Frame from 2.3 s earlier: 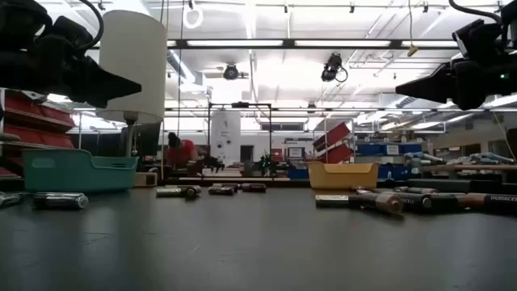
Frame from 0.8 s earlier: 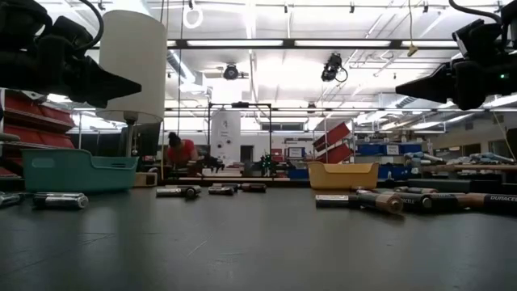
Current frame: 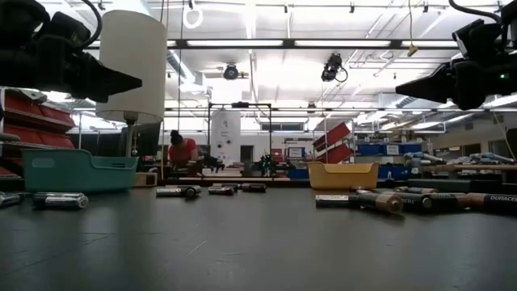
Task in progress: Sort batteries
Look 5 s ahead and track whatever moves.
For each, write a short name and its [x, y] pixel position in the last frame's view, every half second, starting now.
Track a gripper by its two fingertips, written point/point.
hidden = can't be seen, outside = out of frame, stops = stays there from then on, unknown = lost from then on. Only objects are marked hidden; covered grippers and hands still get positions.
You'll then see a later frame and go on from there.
left gripper: [142, 84]/[141, 81] [140, 58]/[139, 56] [137, 43]/[137, 40] [130, 62]/[129, 60] [138, 36]/[137, 33] [126, 71]/[142, 72] [113, 106]/[146, 110] [73, 136]/[113, 140] [42, 170]/[88, 173] [50, 212]/[90, 207] [67, 211]/[87, 207]
right gripper: [395, 91]/[396, 87] [396, 72]/[397, 69] [400, 51]/[401, 47] [394, 24]/[395, 21] [346, 23]/[346, 19] [339, 34]/[339, 25] [333, 45]/[333, 31] [334, 48]/[333, 33] stops

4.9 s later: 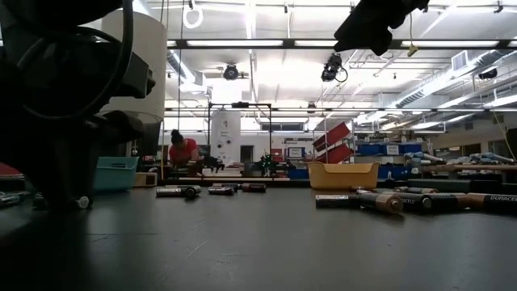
silver and black battery: [68, 202] [87, 201] [107, 198] [113, 197] [104, 197] [105, 197] [107, 198] [109, 198] [89, 198] [36, 199] [23, 199]
silver and black battery: [58, 199] [60, 199] [63, 198] [65, 197] [65, 197] [59, 198] [41, 201] [24, 203] [15, 204] stops
left gripper: [63, 211]/[84, 207] [83, 209]/[97, 205] [111, 193]/[118, 188] [122, 151]/[127, 148] [99, 139]/[117, 137] [92, 167]/[125, 167] [99, 183]/[124, 181] [106, 199]/[122, 195] [118, 190]/[127, 185] [137, 143]/[143, 139] [48, 73]/[79, 96]
right gripper: [334, 49]/[334, 36] [334, 49]/[334, 35] [333, 49]/[334, 35] [332, 50]/[332, 36] [328, 49]/[328, 36] [324, 47]/[324, 34] [324, 47]/[324, 34] [325, 48]/[325, 35] stops

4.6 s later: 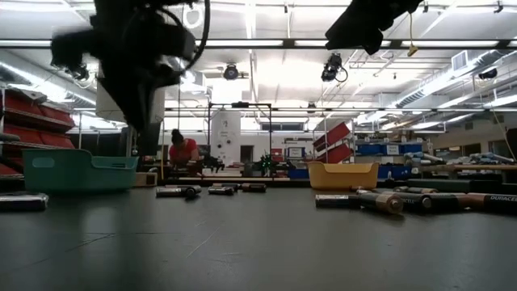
silver and black battery: [26, 199] [23, 199] [31, 199] [31, 199] [32, 199] [32, 199] [32, 199] [32, 199] [47, 198] [50, 198] [61, 195]
silver and black battery: [18, 204] [15, 205] [15, 205] [17, 204] [19, 203] [21, 202] [21, 202] [21, 202] [22, 202] [24, 202] [47, 200]
left gripper: [141, 134]/[146, 130] [24, 57]/[62, 87] [0, 113]/[12, 124] outside outside outside [0, 190]/[34, 174] [3, 196]/[40, 182] [19, 209]/[42, 194] [32, 209]/[44, 198] [60, 205]/[69, 197]
right gripper: [326, 48]/[326, 35] [325, 53]/[325, 40] [317, 41]/[317, 29] [311, 33]/[313, 17] outside outside outside outside [322, 0]/[323, 0] [318, 3]/[319, 0] [317, 3]/[317, 0]

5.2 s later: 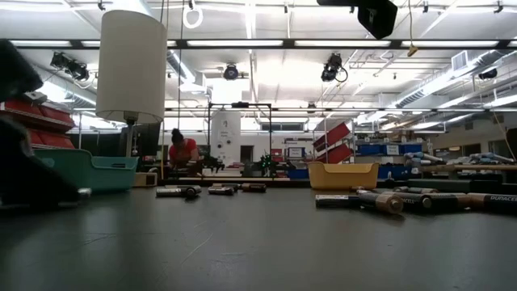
silver and black battery: [66, 194] [50, 194] [56, 192] stops
silver and black battery: [58, 200] [128, 134] [111, 98] [90, 111] hidden hidden hidden hidden hidden hidden hidden
left gripper: [73, 204]/[81, 196] [129, 141]/[133, 134] [111, 101]/[116, 98] [89, 126]/[95, 123] [84, 153]/[91, 151] [92, 165]/[106, 163] [127, 113]/[133, 110] [36, 125]/[38, 124] [0, 157]/[0, 154] [0, 202]/[0, 196] [0, 207]/[0, 200]
right gripper: [317, 2]/[317, 0] [317, 5]/[317, 0] [316, 11]/[316, 8] [315, 12]/[315, 9] [314, 13]/[314, 10] [313, 14]/[314, 11] [312, 18]/[313, 15] outside outside outside outside

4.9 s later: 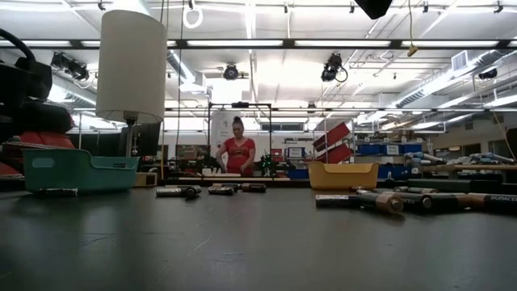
left gripper: [0, 207]/[0, 200] [0, 207]/[0, 201] [14, 207]/[21, 201] [33, 205]/[43, 200] [36, 195]/[48, 189] [37, 179]/[52, 172] [53, 162]/[66, 156] [82, 137]/[90, 131] [81, 139]/[87, 134] [58, 172]/[70, 165] [32, 200]/[52, 191]

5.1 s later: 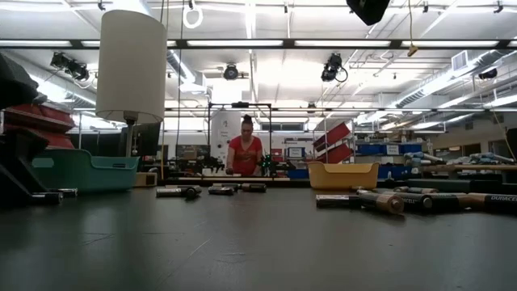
silver and black battery: [35, 198] [44, 198] [71, 194] [116, 150] [126, 106] hidden hidden hidden hidden hidden hidden
left gripper: [29, 204]/[49, 195] [55, 203]/[65, 197] [73, 199]/[82, 192] [115, 155]/[122, 150] [122, 117]/[129, 114] [88, 149]/[95, 147] [107, 140]/[113, 138] [155, 105]/[163, 99] [180, 89]/[189, 81] [192, 86]/[201, 78] [200, 84]/[208, 75]
right gripper: outside outside outside outside outside outside outside [401, 120]/[406, 121] [398, 137]/[408, 139] [394, 166]/[413, 168] [391, 191]/[417, 192]

